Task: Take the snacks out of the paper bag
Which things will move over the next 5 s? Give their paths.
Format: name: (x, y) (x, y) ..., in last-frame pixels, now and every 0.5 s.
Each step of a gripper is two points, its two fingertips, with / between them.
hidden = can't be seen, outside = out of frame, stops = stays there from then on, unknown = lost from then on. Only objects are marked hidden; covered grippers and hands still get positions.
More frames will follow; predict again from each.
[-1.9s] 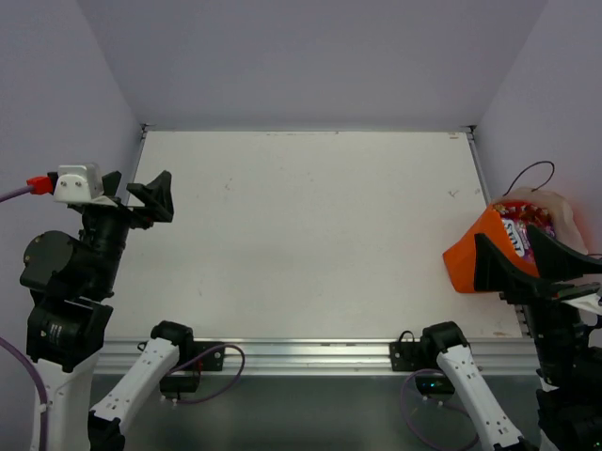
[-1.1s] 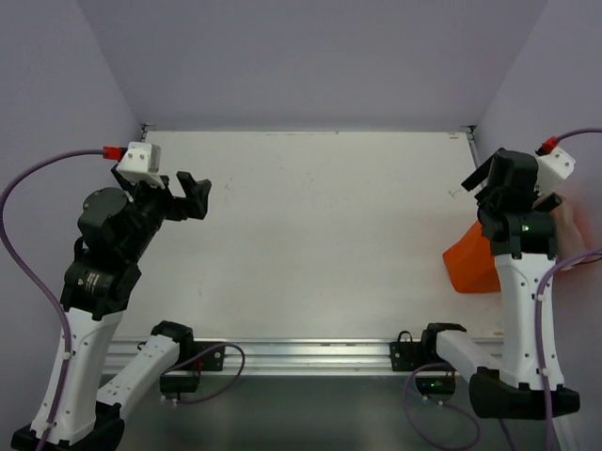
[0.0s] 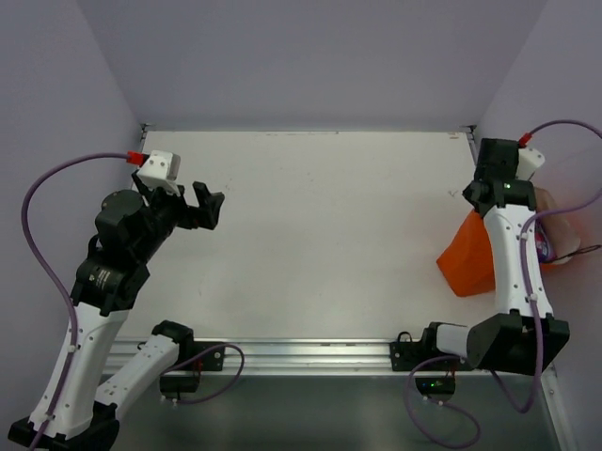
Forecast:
orange paper bag: (507, 243) (413, 220) (313, 221) (296, 222) (295, 222) (295, 222) (290, 221) (273, 219) (264, 221) (252, 221) (248, 222)
purple Fox's candy packet: (523, 237) hidden (309, 210) (300, 207) (298, 207) (298, 207) (295, 208) (282, 218) (270, 221) (257, 222) (256, 221)
large multicoloured snack bag: hidden hidden hidden (278, 203) (278, 201) (277, 201) (273, 200) (265, 196) (258, 198) (249, 198) (246, 198)
robot's left gripper: (185, 186)/(223, 195) (190, 183)/(227, 191) (194, 186)/(230, 192) (203, 189)/(237, 192) (245, 194)/(271, 198) (248, 194)/(263, 194) (259, 193)/(259, 193) (251, 176)/(251, 176) (246, 178)/(246, 178) (236, 180)/(236, 180) (232, 182)/(232, 182)
robot's right gripper: (480, 199)/(481, 200) (381, 197)/(382, 197) (271, 203)/(272, 203) (256, 192)/(290, 185) (318, 190)/(358, 183) (323, 200)/(363, 192) (320, 202)/(359, 193) (287, 206)/(321, 184) (263, 236)/(288, 212) (254, 228)/(266, 217) (258, 220)/(259, 220)

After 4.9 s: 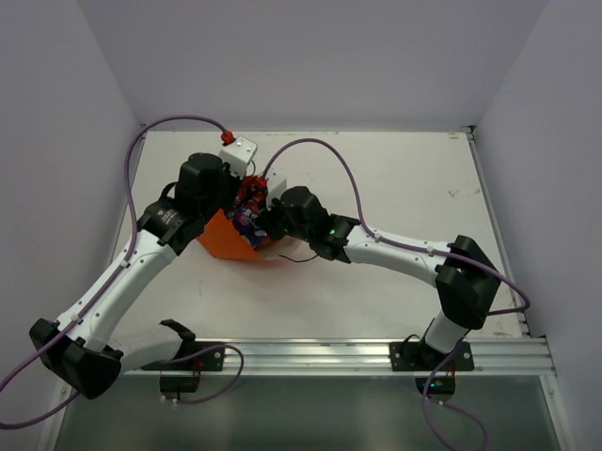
purple Fox's candy packet: (252, 224) (284, 203) (352, 185) (370, 211) (368, 221) stops
blue and white snack packet: hidden (250, 225) (250, 225) (250, 226) (250, 226) (250, 228) (249, 228) (250, 230) (256, 220) (309, 201) (378, 180)
large multicoloured snack bag: (246, 197) (242, 203) (241, 205) (241, 206) (241, 206) (240, 206) (239, 207) (238, 207) (237, 208) stops
robot's left gripper: (233, 181)/(233, 181) (227, 182)/(227, 182) (227, 182)/(227, 182) (227, 182)/(227, 182) (228, 184)/(228, 184) (228, 184)/(228, 184) (226, 186)/(226, 186) (225, 186)/(225, 186) (223, 186)/(223, 186) (216, 184)/(216, 184) (223, 187)/(223, 187)
robot's right gripper: (258, 221)/(259, 220) (278, 202)/(279, 201) (368, 169)/(369, 169) (362, 204)/(380, 202) (270, 211)/(296, 191) (232, 232)/(258, 211) (237, 223)/(244, 218) (248, 217)/(248, 217) (260, 200)/(261, 199) (303, 174)/(303, 173) (397, 161)/(398, 161)

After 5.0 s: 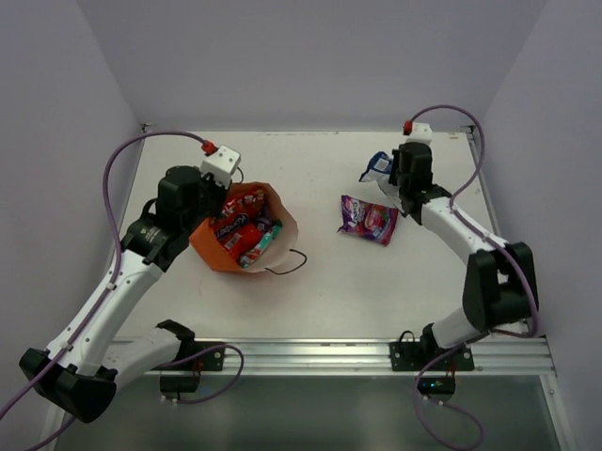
orange paper bag: (244, 229) (247, 235) (247, 236) (249, 240) (259, 240) (262, 236) (259, 233) (258, 231) (263, 231) (261, 231) (253, 222)
blue and white snack packet: (384, 179) (390, 193) (395, 195) stops
purple candy packet with white labels: (262, 225) (266, 231) (267, 232) hidden hidden hidden hidden hidden (280, 225) (278, 221) (268, 183)
teal Fox's candy packet: (261, 244) (261, 252) (261, 253) (263, 259) (280, 250) (286, 245) (285, 241) (284, 239) (289, 241) (287, 239) (277, 223)
red Doritos bag: (239, 234) (241, 240) (241, 241) (245, 247) (265, 239) (270, 234) (269, 232) (268, 228) (265, 231) (260, 232) (250, 223)
large multicoloured snack bag: (236, 212) (243, 217) (244, 218) (244, 226) (254, 222) (259, 215) (258, 214) (256, 212) (253, 213) (249, 213) (239, 202)
robot's left gripper: (225, 188)/(225, 188) (236, 194)/(236, 194) (236, 194)/(236, 194) (236, 200)/(236, 200) (247, 205)/(247, 205) (248, 201)/(248, 201) (247, 198)/(247, 198) (247, 201)/(247, 201) (236, 198)/(236, 198) (231, 196)/(231, 196) (221, 192)/(221, 192)
robot's right gripper: (399, 167)/(400, 167) (375, 167)/(405, 168) (277, 232)/(292, 202) (256, 249)/(275, 230) (270, 229)/(291, 221) (275, 218)/(292, 214) (271, 213)/(288, 209) (275, 211)/(277, 211) (276, 212)/(276, 212) (274, 210)/(274, 210) (261, 172)/(262, 172)

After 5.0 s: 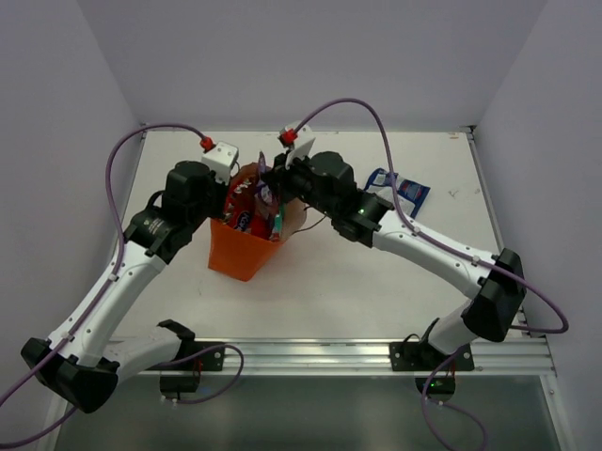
orange paper bag: (254, 223) (239, 218) (236, 214) (237, 223) (237, 229) (235, 231) (234, 230) (234, 230) (236, 229) stops
purple candy packet with white labels: (265, 185) (311, 146) (315, 198) (313, 252) (321, 262) stops
teal Fox's candy packet: (277, 223) (262, 223) (255, 226) (251, 239) (249, 245) (248, 248) (247, 249) hidden (246, 250) (249, 241) (238, 224)
red Doritos bag: (251, 223) (236, 219) (233, 219) (230, 229) (229, 236) (230, 238) (230, 237) (231, 236) (231, 236) (238, 239) (240, 237)
large multicoloured snack bag: (240, 202) (228, 199) (229, 199) (232, 208) (233, 215) stops
robot's left gripper: (222, 192)/(222, 192) (202, 181)/(202, 181) (210, 167)/(210, 167) (218, 184)/(218, 184) (220, 185)/(220, 185) (221, 188)/(221, 188) (222, 188)/(222, 188) (224, 189)/(224, 189) (223, 188)/(223, 188) (223, 190)/(223, 190) (222, 193)/(222, 193)
robot's right gripper: (262, 176)/(262, 175) (295, 135)/(296, 134) (334, 180)/(335, 180) (304, 249)/(315, 245) (284, 223)/(299, 194) (254, 257)/(257, 227) (257, 260)/(257, 230) (259, 256)/(258, 228) (263, 244)/(263, 237) (272, 240)/(272, 235) (263, 225)/(264, 221)

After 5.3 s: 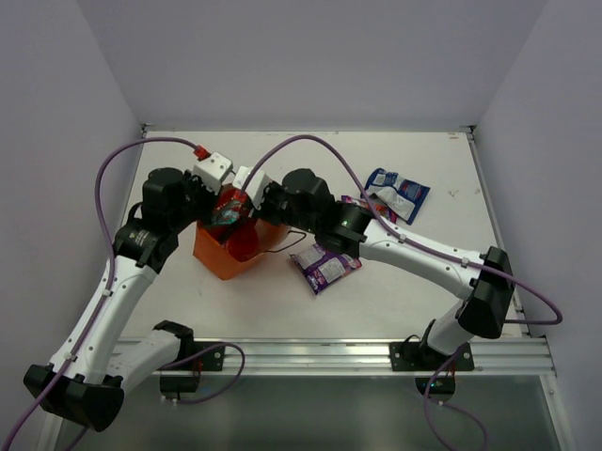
teal Fox's candy packet: (229, 212) (279, 190) (309, 186) (309, 206) (309, 215) stops
red Doritos bag: (241, 236) (236, 234) (232, 234) (233, 235) (235, 242) (236, 248) (236, 249) (236, 249) (240, 241) (271, 200) (319, 157)
large multicoloured snack bag: (232, 219) (229, 214) (227, 212) (229, 214) (232, 220) (234, 227) (234, 230) (235, 230) (236, 235) (239, 242) (246, 244)
robot's left gripper: (219, 193)/(219, 193) (204, 189)/(204, 189) (198, 186)/(198, 186) (202, 188)/(202, 188) (212, 191)/(212, 191) (220, 193)/(220, 193) (225, 194)/(225, 194) (226, 195)/(226, 195) (222, 194)/(222, 194) (211, 191)/(211, 191) (208, 189)/(208, 189)
robot's right gripper: (248, 199)/(249, 196) (296, 189)/(298, 186) (336, 175)/(339, 173) (300, 213)/(317, 194) (279, 200)/(289, 166) (252, 253)/(252, 230) (246, 271)/(245, 237) (243, 256)/(243, 254) (249, 243)/(249, 241) (281, 201)/(282, 199) (337, 143)/(339, 141)

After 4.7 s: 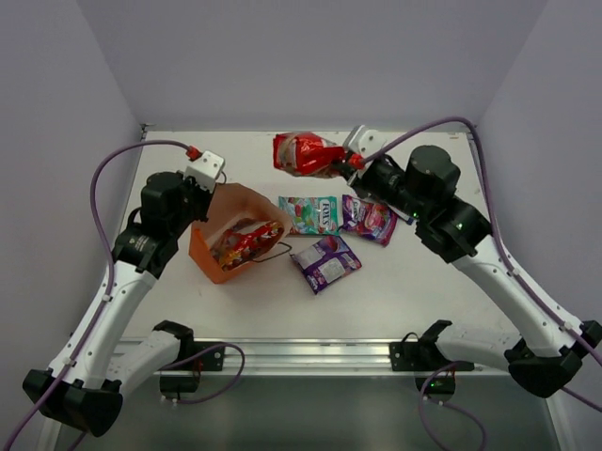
orange paper bag: (237, 232) (238, 233) (239, 232) (238, 233) (239, 238) (242, 243) (243, 244) (240, 239) (235, 232) (234, 227) (232, 224)
red Doritos bag: (309, 155) (329, 158) (337, 166) stops
large multicoloured snack bag: (245, 243) (247, 244) (246, 244) (244, 247) (241, 253) (245, 257) (245, 256) (247, 251) (262, 234) (333, 165) (387, 146)
robot's left gripper: (207, 189)/(207, 189) (210, 189)/(210, 189) (213, 191)/(213, 191) (216, 193)/(216, 193) (225, 199)/(225, 199) (226, 198)/(226, 198) (227, 198)/(227, 198) (223, 196)/(223, 196) (217, 194)/(217, 194) (209, 191)/(209, 191) (210, 193)/(210, 193)
robot's right gripper: (329, 159)/(330, 157) (341, 162)/(342, 161) (312, 170)/(337, 148) (267, 230)/(273, 185) (248, 264)/(248, 232) (254, 278)/(254, 243) (251, 255)/(250, 250) (264, 242)/(264, 241) (286, 219)/(286, 218) (364, 150)/(364, 150) (413, 129)/(413, 128)

